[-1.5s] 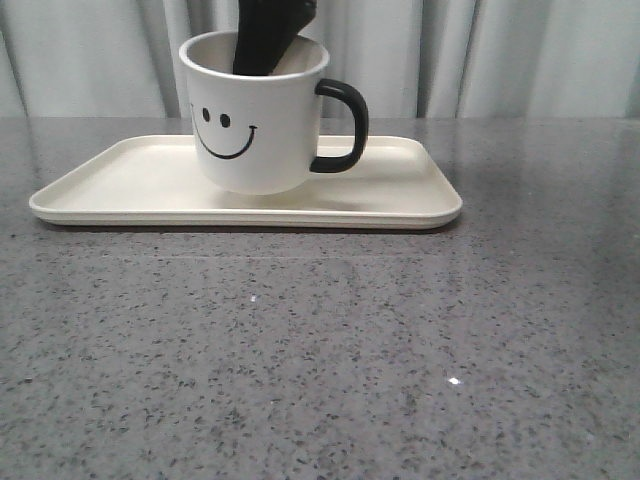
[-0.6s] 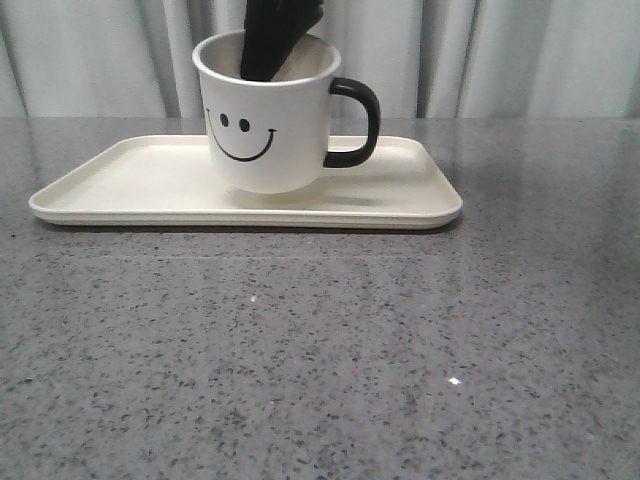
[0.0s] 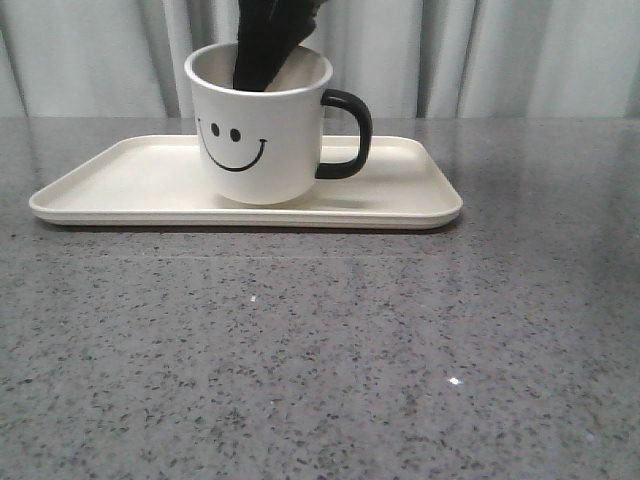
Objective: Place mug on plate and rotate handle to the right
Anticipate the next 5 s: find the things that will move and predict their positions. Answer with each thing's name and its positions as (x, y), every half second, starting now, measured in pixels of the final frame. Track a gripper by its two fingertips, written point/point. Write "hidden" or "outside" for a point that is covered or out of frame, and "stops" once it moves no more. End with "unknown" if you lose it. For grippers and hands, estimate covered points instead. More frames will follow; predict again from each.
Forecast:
white smiley mug with black handle: (267, 123) (269, 129) (271, 136) (266, 138) (263, 139) (259, 142) (251, 146) stops
black robot gripper: (246, 93)/(254, 87) (249, 100)/(257, 93) (251, 106)/(259, 100) (247, 108)/(255, 102) (246, 109)/(254, 103) (242, 92)/(250, 87) (235, 45)/(244, 41) outside outside outside outside

